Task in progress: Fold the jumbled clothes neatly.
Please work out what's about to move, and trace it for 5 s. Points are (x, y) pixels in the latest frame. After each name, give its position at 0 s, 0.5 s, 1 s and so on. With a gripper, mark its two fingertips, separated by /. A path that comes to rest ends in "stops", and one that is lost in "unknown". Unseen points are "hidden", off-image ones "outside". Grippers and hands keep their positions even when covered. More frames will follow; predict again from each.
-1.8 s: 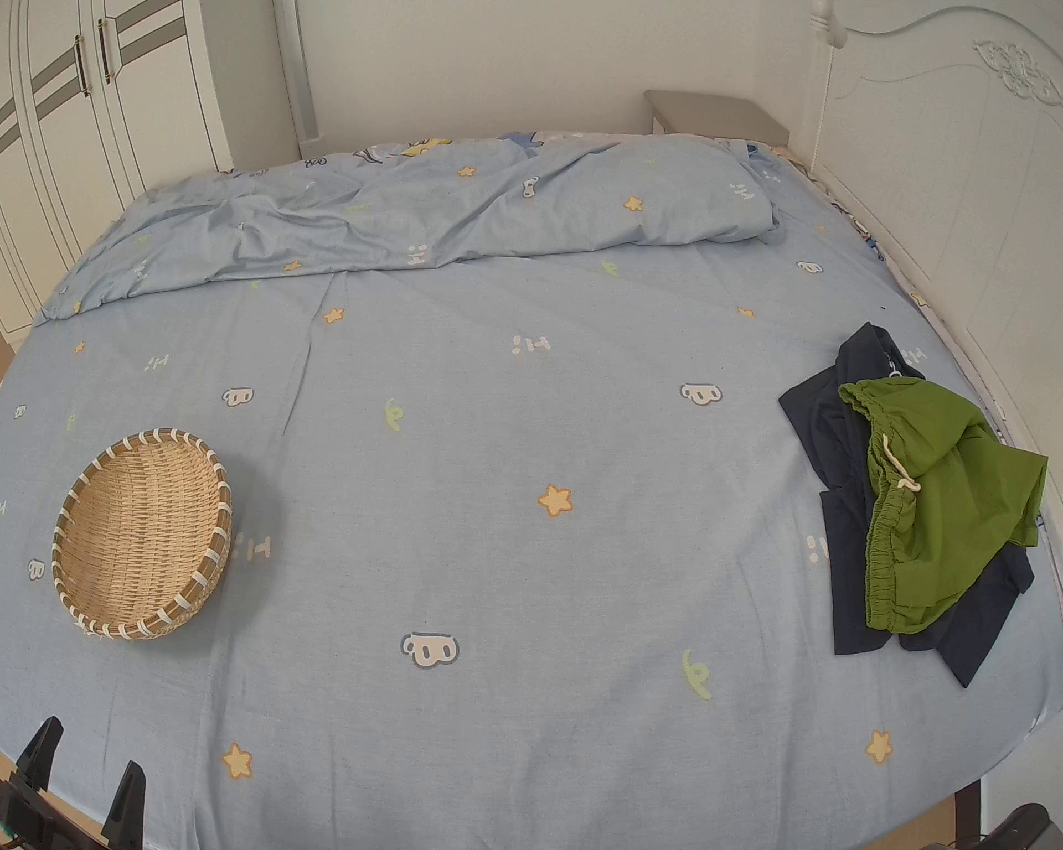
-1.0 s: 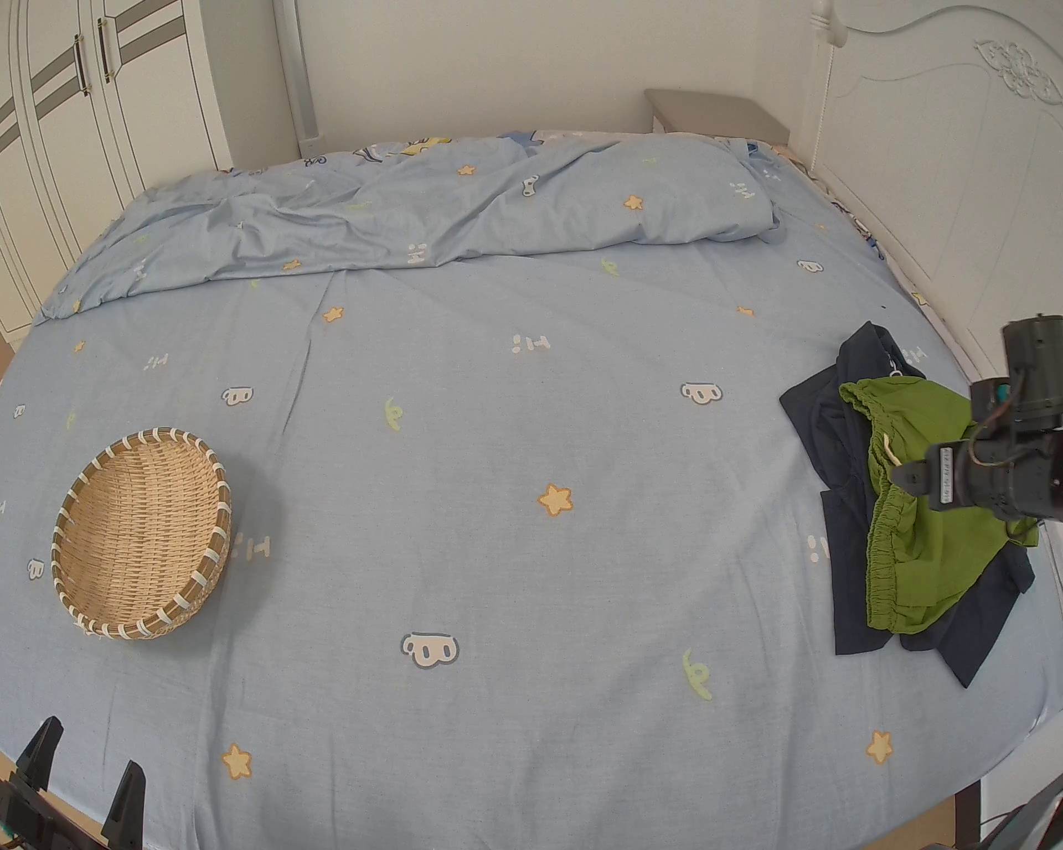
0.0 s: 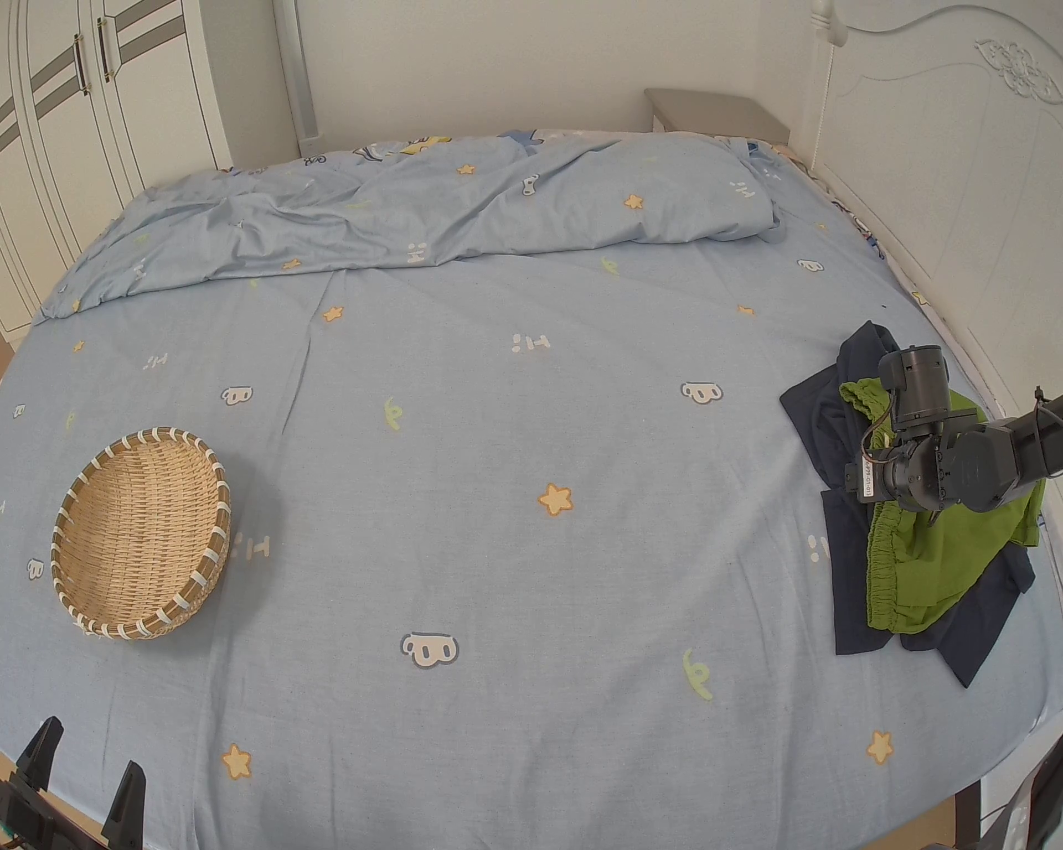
green drawstring shorts: (937, 495) (938, 495) (929, 508) (878, 524) (752, 546) (644, 573) (600, 584) (590, 584) stops
robot's left gripper: (53, 714)/(129, 759) (53, 714)/(129, 759) (53, 714)/(129, 759) (53, 714)/(129, 759) (53, 714)/(129, 759) (53, 714)/(129, 759) (53, 714)/(129, 759) (51, 712)/(129, 760) (24, 616)/(60, 661) (225, 634)/(278, 646) (294, 671)/(338, 659)
robot's right gripper: (848, 478)/(919, 467) (881, 474)/(889, 473) (876, 471)/(885, 471) (797, 419)/(807, 424) (631, 401)/(644, 405) (470, 375)/(484, 380) (413, 493)/(522, 506) (506, 405)/(615, 440) (651, 404)/(742, 450) (772, 426)/(829, 466) (817, 443)/(864, 478)

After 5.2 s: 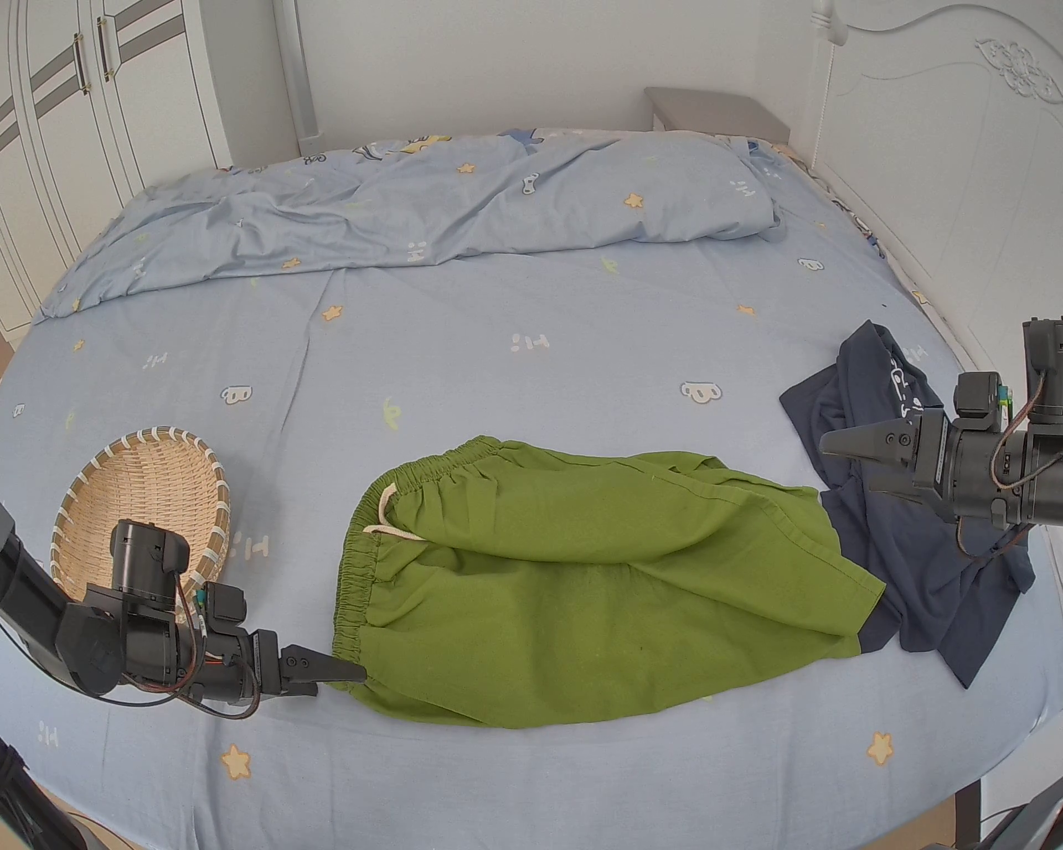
green drawstring shorts: (590, 584) (579, 590) (568, 595) (557, 600) (544, 605) (541, 606) (541, 605) (544, 601) (549, 595) stops
robot's left gripper: (312, 680)/(357, 666) (339, 662)/(381, 637) (345, 673)/(349, 670) (276, 668)/(277, 664) (262, 669)/(264, 665) (261, 665)/(263, 660) (261, 663)/(262, 659) (261, 666)/(262, 661) (261, 669)/(262, 664) (266, 673)/(267, 669) (270, 677)/(272, 673)
robot's right gripper: (818, 447)/(865, 482) (818, 452)/(865, 484) (811, 462)/(859, 493) (823, 547)/(868, 573) (825, 646)/(872, 646) (787, 634)/(835, 633) (800, 604)/(805, 604) (799, 410)/(804, 411) (758, 351)/(809, 372) (790, 425)/(837, 450) (796, 624)/(829, 638)

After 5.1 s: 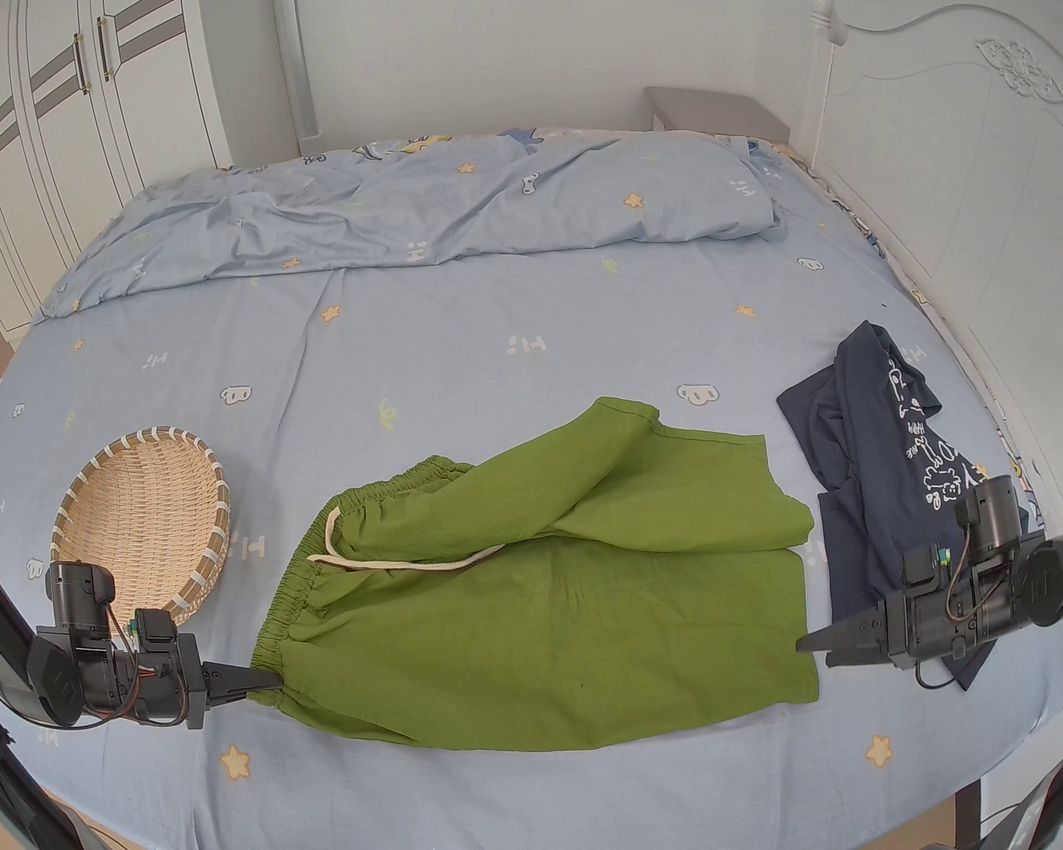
green drawstring shorts: (551, 596) (551, 596) (551, 596) (551, 596) (552, 597) (556, 615) (562, 655) (563, 669) stops
robot's left gripper: (271, 677)/(272, 673) (272, 678)/(273, 674) (273, 679)/(275, 675) (272, 677)/(273, 674) (267, 674)/(269, 669) (266, 696)/(268, 692) (262, 753)/(264, 750) (261, 791)/(266, 788) (245, 795)/(273, 771) (210, 680)/(240, 650) (245, 493)/(281, 452)
robot's right gripper: (794, 645)/(823, 658) (780, 692)/(810, 697) (763, 681)/(789, 693) (763, 676)/(786, 694) (777, 691)/(779, 692) (800, 729)/(803, 730) (811, 778)/(814, 778) (809, 790)/(813, 789) (796, 786)/(834, 778) (850, 677)/(894, 669) (866, 427)/(910, 434)

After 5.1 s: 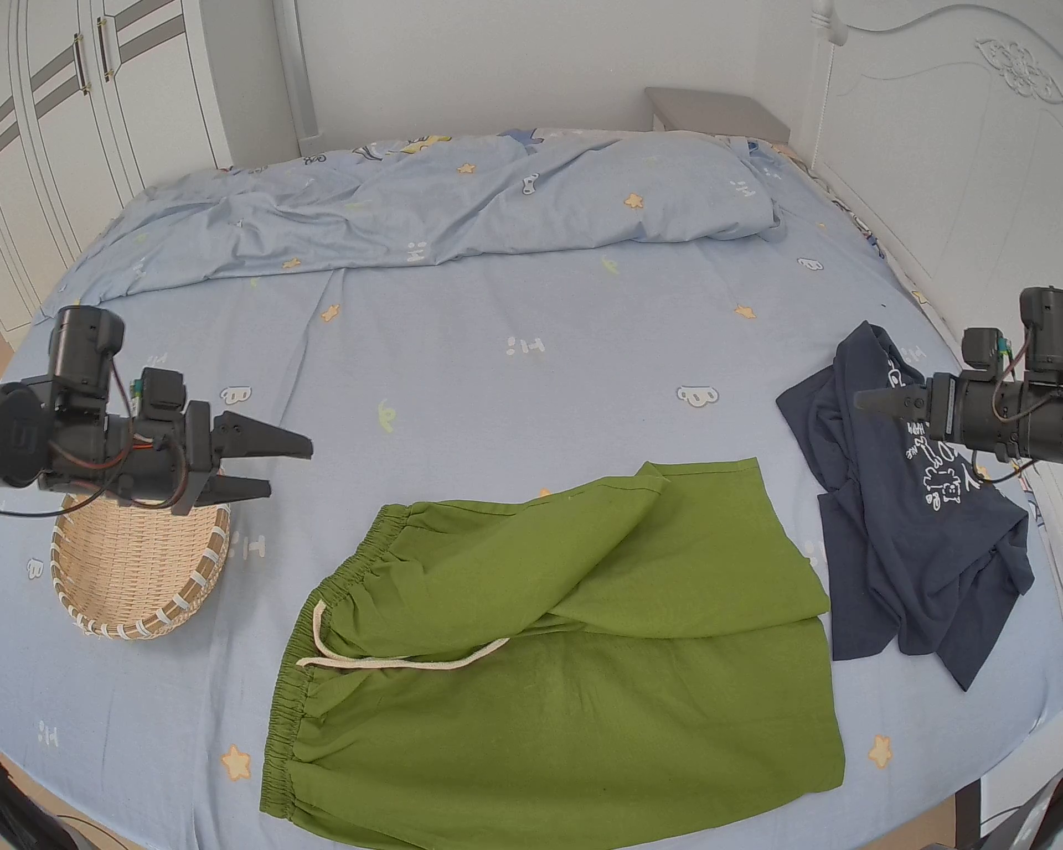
green drawstring shorts: (563, 671) (563, 671) (563, 671) (561, 668) (554, 657) (547, 646) (545, 644) (545, 644) (545, 641) (549, 617) (548, 611)
robot's left gripper: (266, 480)/(304, 439) (339, 500)/(381, 467) (366, 524)/(409, 494) (393, 531)/(397, 528) (349, 496)/(353, 493) (309, 467)/(313, 463) (308, 467)/(312, 464) (310, 470)/(314, 467) (307, 465)/(311, 462) (300, 453)/(304, 450) (295, 450)/(299, 447)
robot's right gripper: (851, 403)/(896, 410) (804, 410)/(851, 417) (799, 420)/(846, 427) (798, 425)/(845, 432) (801, 421)/(848, 429) (766, 429)/(811, 436) (731, 460)/(774, 464) (707, 470)/(750, 471) (728, 467)/(731, 468) (730, 390)/(734, 390) (730, 347)/(734, 347)

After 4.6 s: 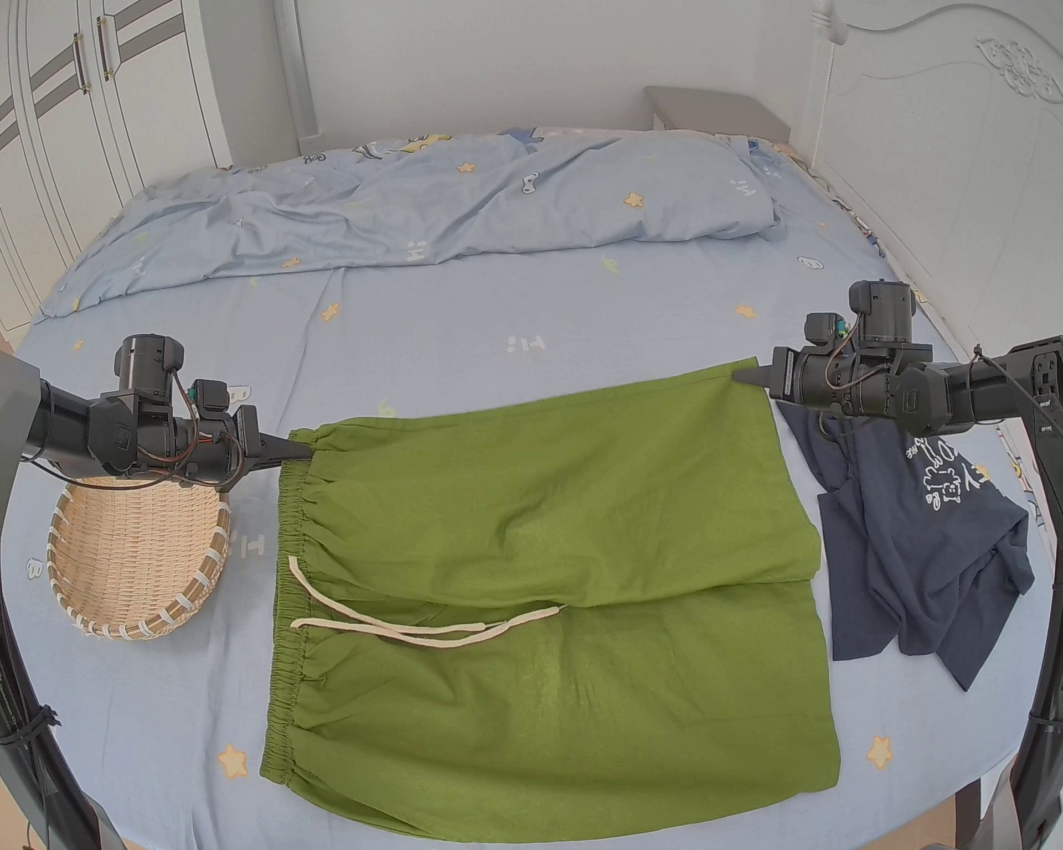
robot's left gripper: (299, 451)/(302, 448) (295, 450)/(299, 447) (285, 444)/(288, 441) (276, 456)/(312, 427) (270, 479)/(307, 444) (266, 636)/(301, 607) (266, 763)/(306, 767) (269, 769)/(308, 770) (275, 749)/(313, 745) (290, 745)/(294, 744) (274, 759)/(277, 758)
robot's right gripper: (733, 378)/(736, 378) (728, 343)/(731, 344) (716, 354)/(720, 355) (695, 353)/(742, 367) (734, 378)/(783, 403) (772, 509)/(821, 529) (806, 618)/(852, 626) (811, 619)/(857, 625) (811, 620)/(856, 626) (810, 629)/(855, 634) (810, 740)/(856, 734)

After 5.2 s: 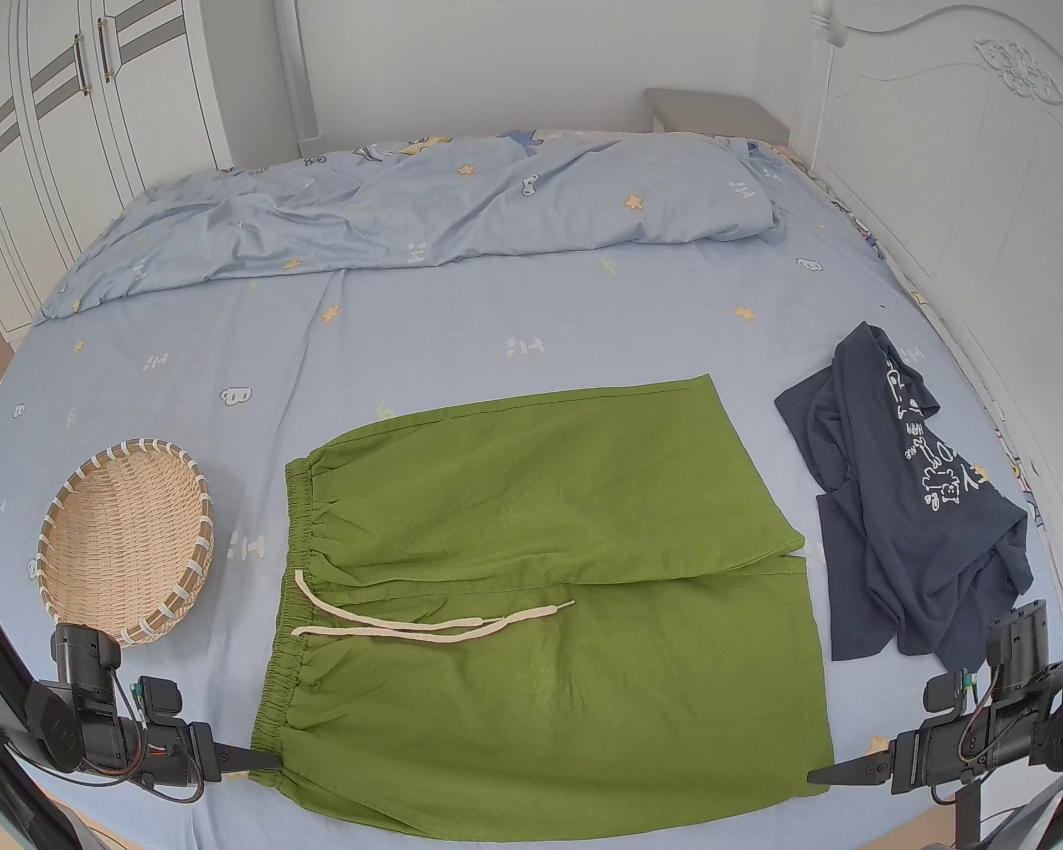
green drawstring shorts: (541, 614) (540, 614) (540, 614) (540, 614) (540, 614) (545, 623) (545, 659) (546, 601) (548, 543) (538, 519) (535, 513)
robot's left gripper: (269, 756)/(272, 755) (264, 751)/(268, 750) (263, 748)/(267, 747) (264, 748)/(267, 747) (264, 748)/(267, 747) (255, 754)/(259, 753) (247, 810)/(250, 808) (236, 770)/(239, 767) (199, 599)/(202, 594) (220, 505)/(223, 498) (238, 513)/(241, 507)
robot's right gripper: (805, 778)/(846, 769) (783, 792)/(823, 779) (748, 799)/(789, 784) (741, 805)/(781, 793) (761, 804)/(776, 801) (795, 811)/(799, 810) (814, 841)/(818, 840) (828, 744)/(831, 743) (843, 498)/(846, 501) (788, 350)/(793, 355) (747, 381)/(752, 385)

